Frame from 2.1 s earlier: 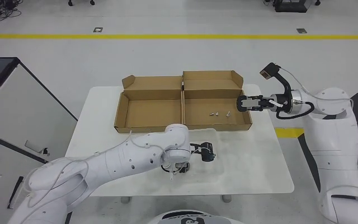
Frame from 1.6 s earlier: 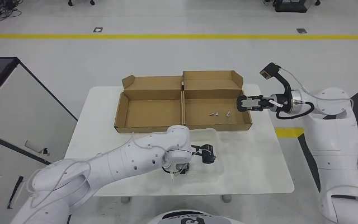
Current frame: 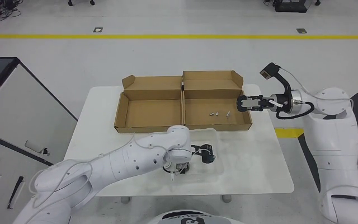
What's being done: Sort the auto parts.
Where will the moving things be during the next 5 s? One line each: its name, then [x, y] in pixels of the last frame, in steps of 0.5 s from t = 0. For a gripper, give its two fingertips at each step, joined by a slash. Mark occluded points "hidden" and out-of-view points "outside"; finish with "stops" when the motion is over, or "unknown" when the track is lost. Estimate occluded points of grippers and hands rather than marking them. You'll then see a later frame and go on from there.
metal flange hub: [184, 167] [185, 167] [187, 162] [189, 155] [191, 148] [189, 141] [188, 134] [178, 123] [135, 91] [89, 70] [145, 91]
robot's left gripper: [183, 158]/[183, 174] [183, 163]/[183, 169] [185, 160]/[186, 163] [188, 158]/[188, 160] [189, 146]/[189, 149] [191, 137]/[191, 139] [193, 135]/[193, 137] [183, 123]/[182, 126] [143, 91]/[139, 94] [95, 69]/[88, 73] [147, 89]/[144, 92]

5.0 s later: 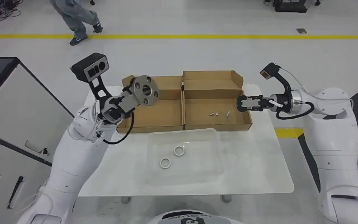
metal flange hub: [145, 91] [91, 76] [94, 77] [98, 78] [106, 78] [118, 76] [130, 73] [143, 75] [156, 79] [169, 84] [169, 89]
robot's left gripper: [147, 89]/[144, 92] [97, 75]/[91, 79] [123, 80]/[118, 84] [150, 93]/[147, 97] [100, 76]/[93, 81] [102, 77]/[96, 82] [125, 75]/[120, 78] [158, 66]/[156, 68] [173, 75]/[174, 76] [171, 84]/[172, 85] [167, 83]/[169, 84]

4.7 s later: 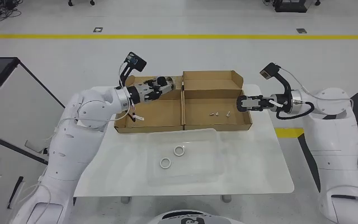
metal flange hub: [170, 84] [168, 93] [166, 101] [167, 108] [167, 113] stops
robot's left gripper: [168, 84]/[169, 85] [167, 87]/[168, 88] [163, 100]/[164, 102] [165, 109]/[166, 111] [166, 111]/[167, 113] [160, 91]/[173, 112] [166, 82]/[175, 107] [166, 104]/[177, 135] [171, 111]/[181, 144] [178, 126]/[184, 159] [180, 133]/[183, 166]

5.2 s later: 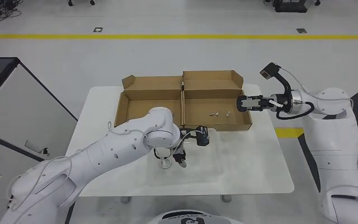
white ring: [179, 151] [179, 151] [180, 152] [180, 153] [181, 153] [182, 155] [184, 152] [185, 144] [186, 136] [188, 130] [189, 127]
robot's left gripper: [182, 136]/[184, 168] [182, 142]/[183, 158] [179, 141]/[181, 155] [179, 140]/[180, 154] [181, 144]/[182, 159] [180, 147]/[181, 158] [183, 149]/[183, 150] [190, 144]/[190, 144] [189, 134]/[189, 134] [191, 124]/[191, 124] [194, 119]/[193, 119]

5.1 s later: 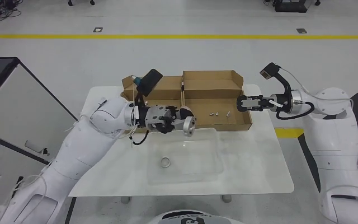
white ring: [190, 127] [153, 99] [132, 86] [135, 87] [98, 78] [151, 98] [141, 93] [123, 86] [141, 79] [167, 70] [173, 76]
robot's left gripper: [195, 120]/[195, 120] [166, 94]/[165, 94] [115, 65]/[114, 65] [178, 94]/[178, 95] [108, 65]/[107, 66] [177, 96]/[177, 96] [143, 79]/[143, 80] [138, 77]/[137, 77] [153, 74]/[153, 74] [172, 57]/[172, 57] [176, 82]/[176, 83]

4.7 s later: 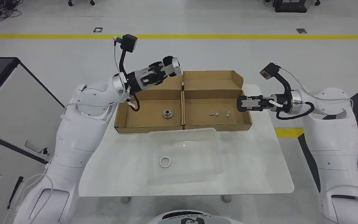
white ring: [177, 67] [170, 82] [163, 97] [155, 106] [154, 109] stops
robot's left gripper: [179, 64]/[179, 64] [172, 90]/[172, 90] [163, 96]/[163, 96] [153, 103]/[153, 103] [153, 106]/[153, 106] [150, 103]/[155, 112] [147, 83]/[160, 106] [158, 80]/[168, 106] [159, 105]/[170, 138] [160, 113]/[170, 148] [165, 132]/[172, 166]

